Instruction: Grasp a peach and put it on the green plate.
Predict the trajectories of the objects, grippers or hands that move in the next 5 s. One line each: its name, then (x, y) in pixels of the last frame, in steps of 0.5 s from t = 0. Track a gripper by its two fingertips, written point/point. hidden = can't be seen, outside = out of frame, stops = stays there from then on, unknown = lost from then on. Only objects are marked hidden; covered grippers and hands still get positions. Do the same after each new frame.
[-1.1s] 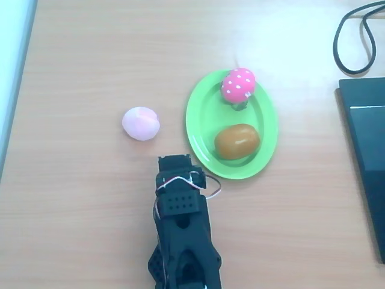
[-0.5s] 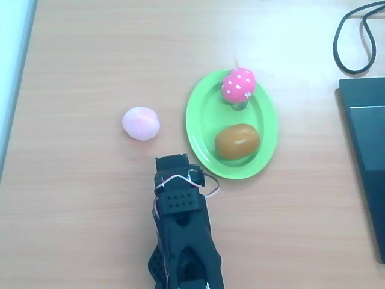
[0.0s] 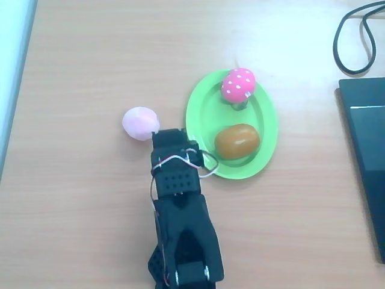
pale pink peach: (141, 123) (141, 123) (141, 123) (141, 123) (139, 121) (139, 120) (139, 120) (138, 119) (138, 116) (138, 108) hidden
black robot gripper: (168, 138)/(170, 155) (161, 114)/(166, 144) (155, 102)/(161, 140) (149, 98)/(157, 138) (145, 99)/(153, 138) (143, 101)/(152, 138) (141, 102)/(150, 136) (141, 104)/(149, 134) (140, 101)/(149, 131) (142, 93)/(150, 123) (169, 92)/(172, 122)

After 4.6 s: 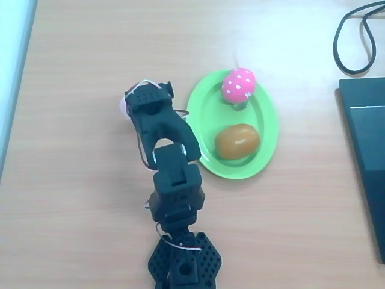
pale pink peach: (138, 107) hidden hidden hidden hidden (212, 111) stops
black robot gripper: (142, 92)/(150, 121) (176, 92)/(177, 122) (210, 93)/(205, 123) (216, 93)/(209, 124) (214, 94)/(207, 125) (212, 94)/(204, 126) (208, 79)/(199, 115) (177, 82)/(184, 100) (170, 104)/(171, 110) (161, 110)/(162, 113) (169, 130)/(170, 134)

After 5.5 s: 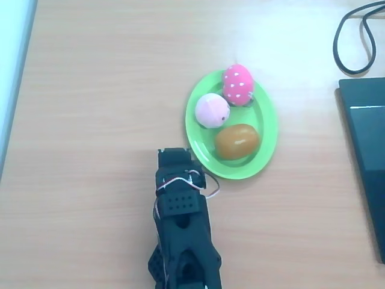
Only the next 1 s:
black robot gripper: (174, 157)/(175, 162) (177, 165)/(178, 170) (179, 170)/(179, 175)

